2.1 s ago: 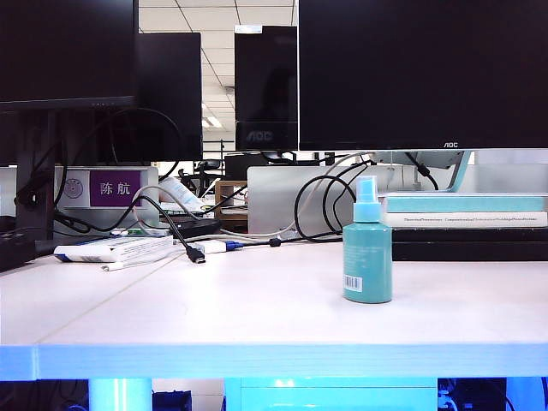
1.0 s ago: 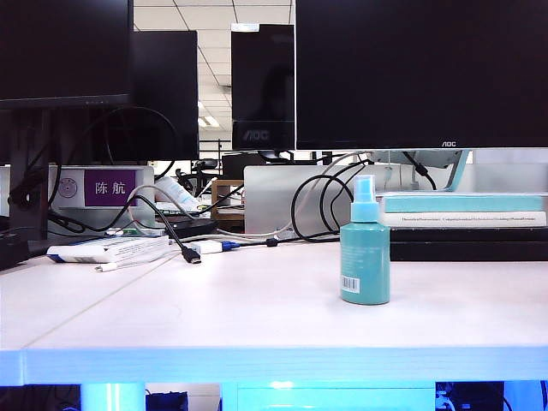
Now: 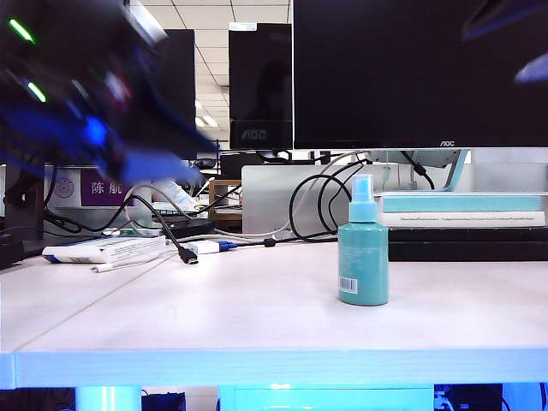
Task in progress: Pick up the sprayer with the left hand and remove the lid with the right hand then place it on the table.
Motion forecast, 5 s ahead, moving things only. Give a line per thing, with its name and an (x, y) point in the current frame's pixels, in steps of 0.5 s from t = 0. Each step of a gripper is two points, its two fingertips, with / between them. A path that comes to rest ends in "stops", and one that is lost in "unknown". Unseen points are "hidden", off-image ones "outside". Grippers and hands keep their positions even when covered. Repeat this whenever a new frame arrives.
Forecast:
teal spray bottle: (363, 247) (363, 247) (363, 247) (361, 245) (354, 167) (374, 98) (410, 82) (401, 91) (374, 113) (322, 157) (283, 205)
clear plastic lid: (362, 188) (362, 188) (362, 188) (361, 185) (351, 100) (365, 21) hidden hidden (414, 36) (437, 98) (448, 198)
robot's left gripper: (201, 170)/(219, 149) (284, 222)/(297, 214) (369, 252)/(390, 248) (389, 259)/(403, 259) (374, 156)/(380, 138) (425, 106)/(419, 58) (453, 98)/(450, 47) (481, 109)/(477, 56) (371, 153)/(366, 112) (333, 192)/(345, 179) (300, 209)/(317, 210)
robot's right gripper: (462, 14)/(512, 64) (447, 36)/(486, 89) (445, 42)/(482, 97) (446, 44)/(484, 98) (437, 39)/(465, 110) outside/(409, 75) outside/(383, 24) (381, 5)/(382, 24) (414, 6)/(417, 18) (428, 85)/(435, 92) (428, 191)/(436, 195)

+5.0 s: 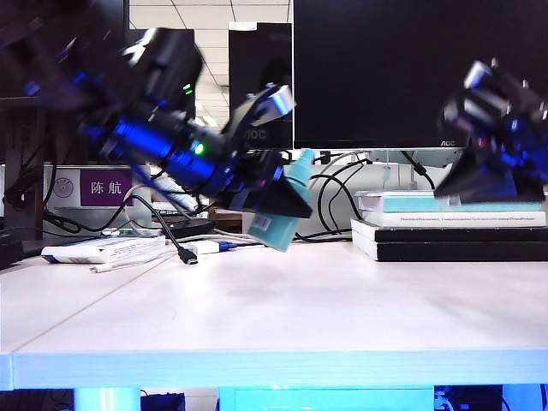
teal spray bottle: (283, 205) (261, 209) (246, 221) (239, 237) (235, 237) (233, 238) (232, 241) stops
clear plastic lid: (448, 198) (444, 229) (447, 259) (449, 268) stops
robot's left gripper: (301, 210)/(318, 211) (273, 202)/(292, 203) (260, 230)/(280, 229) (248, 245)/(269, 244) (244, 248)/(266, 246) (227, 262)/(276, 258) (223, 197)/(272, 190) (121, 19)/(180, 13) outside outside outside
robot's right gripper: (428, 190)/(436, 194) (428, 227)/(436, 230) (429, 264)/(437, 267) (432, 271)/(440, 273) (428, 270)/(443, 274) (414, 265)/(453, 275) (398, 243)/(451, 261) (442, 54)/(499, 77) outside outside outside

